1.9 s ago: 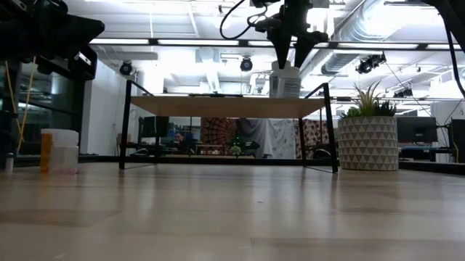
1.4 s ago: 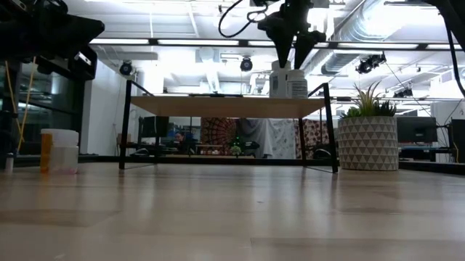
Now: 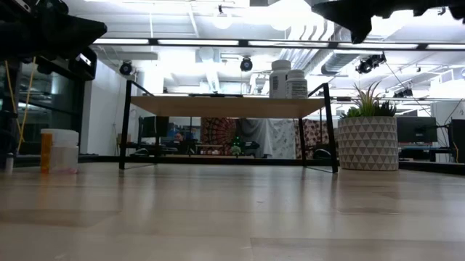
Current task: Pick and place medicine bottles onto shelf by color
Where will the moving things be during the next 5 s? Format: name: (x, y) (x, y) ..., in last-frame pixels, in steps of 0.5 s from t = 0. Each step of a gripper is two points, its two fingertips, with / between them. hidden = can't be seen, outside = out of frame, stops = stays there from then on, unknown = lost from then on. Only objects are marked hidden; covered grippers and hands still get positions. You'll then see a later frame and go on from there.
translucent white pill bottle: (64, 152) (64, 152) (64, 152) (64, 152) (64, 152) (64, 152) (64, 152) (90, 126) (133, 84) (176, 41) (175, 71)
orange pill bottle: (57, 151) (57, 151) (57, 151) (57, 151) (57, 151) (56, 151) (50, 151) stops
robot's left gripper: (105, 27)/(105, 27) (105, 27)/(105, 27) (107, 25)/(95, 12) (120, 41)/(98, 17) (81, 95)/(57, 80) (85, 135)/(69, 136) (76, 148)/(58, 149) (73, 148)/(65, 148) (134, 59)/(129, 52) (176, 42)/(179, 39) (176, 86)/(181, 84)
robot's right gripper: outside/(311, 10) (305, 8)/(302, 26) (304, 9)/(301, 27) (304, 9)/(301, 27) (304, 10)/(301, 28) (304, 10)/(301, 28) (304, 11)/(301, 29) (304, 11)/(301, 29) (304, 11)/(301, 29) (304, 10)/(301, 28) (304, 15)/(302, 33)

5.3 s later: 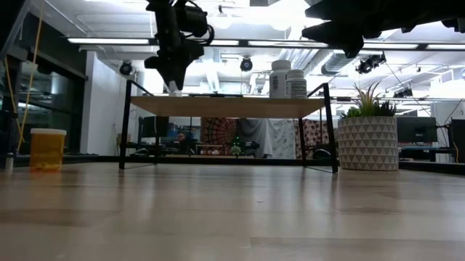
robot's left gripper: (172, 91)/(178, 90) (168, 91)/(174, 90) (167, 91)/(175, 90) (170, 84)/(179, 82) (182, 33)/(189, 28) outside outside outside outside stops
robot's right gripper: (304, 16)/(302, 33) (304, 16)/(302, 33) (304, 16)/(302, 33) (304, 16)/(302, 33) (305, 17)/(302, 34) (305, 17)/(302, 35) (305, 17)/(302, 34) (305, 17)/(302, 34) outside outside outside

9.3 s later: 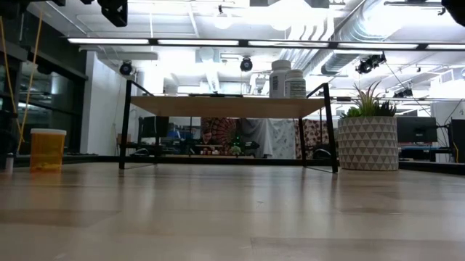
white bottle with colorful label: hidden hidden hidden hidden hidden (458, 62) (288, 23) (222, 129) (214, 157) stops
robot's right gripper: outside outside outside outside outside outside outside (260, 8)/(266, 15) (258, 1)/(263, 8) outside/(268, 5) (370, 22)/(371, 25)

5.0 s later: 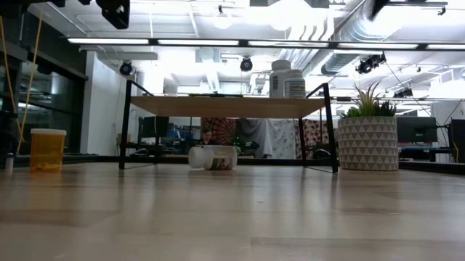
robot's right gripper: (370, 22)/(371, 25) (319, 97)/(319, 98) (227, 142)/(227, 142) (198, 139)/(198, 139) (190, 128)/(190, 128) (197, 137)/(197, 137) (191, 148)/(191, 148) (200, 133)/(200, 133) (214, 130)/(214, 130) (213, 138)/(213, 138) (207, 146)/(207, 146)

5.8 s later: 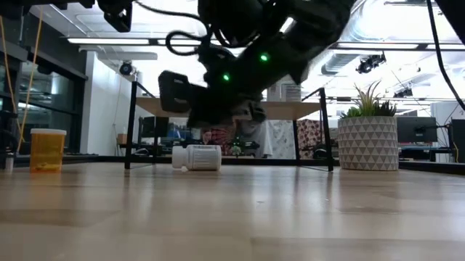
white bottle with colorful label: (197, 157) (197, 157) (197, 157) (197, 157) (195, 157) (203, 158) (214, 159) stops
robot's right gripper: (190, 125)/(190, 125) (189, 122)/(189, 122) (193, 135)/(193, 135) (196, 147)/(196, 147) (194, 155)/(194, 155) (205, 152)/(205, 152) (221, 164)/(221, 164) (232, 111)/(232, 111) (200, 86)/(205, 95) (185, 61)/(203, 80) (189, 115)/(213, 127)

